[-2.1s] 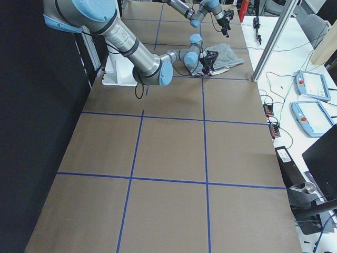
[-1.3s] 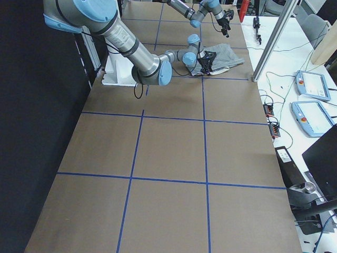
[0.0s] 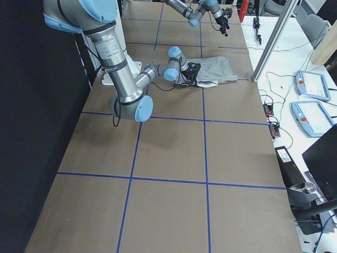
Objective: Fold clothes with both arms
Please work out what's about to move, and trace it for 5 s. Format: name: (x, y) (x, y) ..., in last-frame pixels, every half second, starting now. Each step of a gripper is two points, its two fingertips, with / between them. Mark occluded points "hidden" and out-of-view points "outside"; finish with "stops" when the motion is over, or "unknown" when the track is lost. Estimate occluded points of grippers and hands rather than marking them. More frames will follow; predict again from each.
striped shirt: (206, 71) (202, 73) (198, 75) (197, 76) stops
robot's right gripper: (196, 84)/(196, 84) (186, 88)/(186, 88) (183, 85)/(181, 91) (179, 74)/(178, 82) (170, 75)/(172, 81) (167, 79)/(170, 82) (166, 80)/(168, 82) (167, 81)/(167, 81) (170, 79)/(170, 79) (168, 88)/(168, 88) (164, 92)/(164, 93)

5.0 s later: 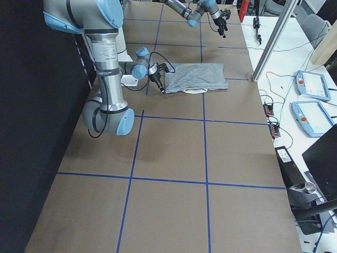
robot's right gripper: (164, 92)/(164, 93) (166, 83)/(169, 89) (179, 79)/(183, 85) (180, 82)/(184, 89) (179, 85)/(183, 91) (179, 86)/(182, 92) (178, 87)/(182, 93) (182, 94)/(186, 99) (185, 96)/(190, 101) (184, 81)/(188, 87) (177, 83)/(180, 87)

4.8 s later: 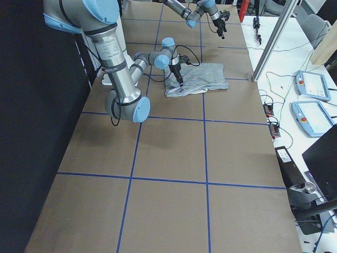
robot's right gripper: (178, 81)/(182, 86) (177, 86)/(178, 88) (178, 87)/(178, 89) (179, 88)/(179, 88) (176, 95)/(176, 95) (174, 94)/(176, 97) (184, 83)/(188, 90) (195, 84)/(198, 89) (198, 88)/(202, 94) (200, 95)/(205, 100) (204, 101)/(210, 106)

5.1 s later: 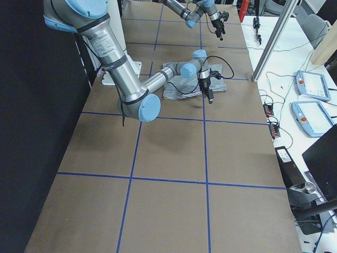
robot's left gripper: (224, 36)/(221, 42) (224, 36)/(221, 42) (224, 36)/(221, 42) (223, 36)/(221, 42) (223, 36)/(221, 42) (223, 36)/(221, 42) (223, 36)/(221, 42) (214, 40)/(212, 43) (192, 50)/(191, 51) (169, 59)/(170, 61) (166, 64)/(167, 65)
robot's right gripper: (205, 98)/(211, 103) (207, 82)/(211, 87) (203, 81)/(207, 86) (202, 86)/(206, 91) (204, 90)/(209, 95) (209, 99)/(214, 103) (213, 97)/(219, 102) (204, 86)/(208, 94) (193, 78)/(194, 88) (190, 75)/(189, 86) (190, 75)/(189, 86)

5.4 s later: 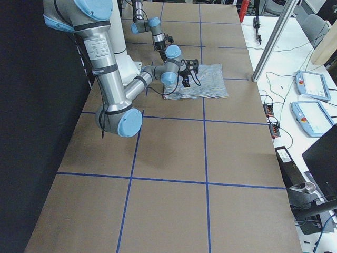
robot's right gripper: (190, 75)/(189, 87) (190, 75)/(189, 87) (190, 75)/(189, 87) (190, 75)/(189, 87) (190, 76)/(189, 87) (186, 76)/(183, 86) (172, 80)/(167, 86) (168, 83)/(164, 89) (172, 84)/(168, 89) (173, 87)/(168, 91) (173, 88)/(169, 92)

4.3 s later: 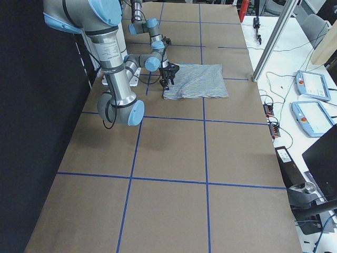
striped shirt: (194, 81) (194, 81) (194, 81) (194, 81) (194, 81) (194, 80) (188, 77) (179, 74) (182, 75) (185, 76) (187, 76)
robot's left gripper: (163, 68)/(164, 68) (163, 68)/(164, 68) (163, 68)/(163, 68) (163, 68)/(163, 68) (163, 68)/(163, 68) (163, 66)/(163, 67) (158, 51)/(158, 51) (156, 41)/(156, 41) (173, 43)/(174, 43) (182, 47)/(182, 47) (188, 53)/(188, 53)
robot's right gripper: (173, 85)/(168, 90) (173, 88)/(169, 92) (172, 89)/(170, 92) (172, 88)/(170, 91) (172, 89)/(171, 89) (172, 87)/(171, 87) (167, 73)/(167, 73) (163, 68)/(162, 68) (172, 69)/(172, 69) (185, 71)/(185, 72) (195, 75)/(194, 75)

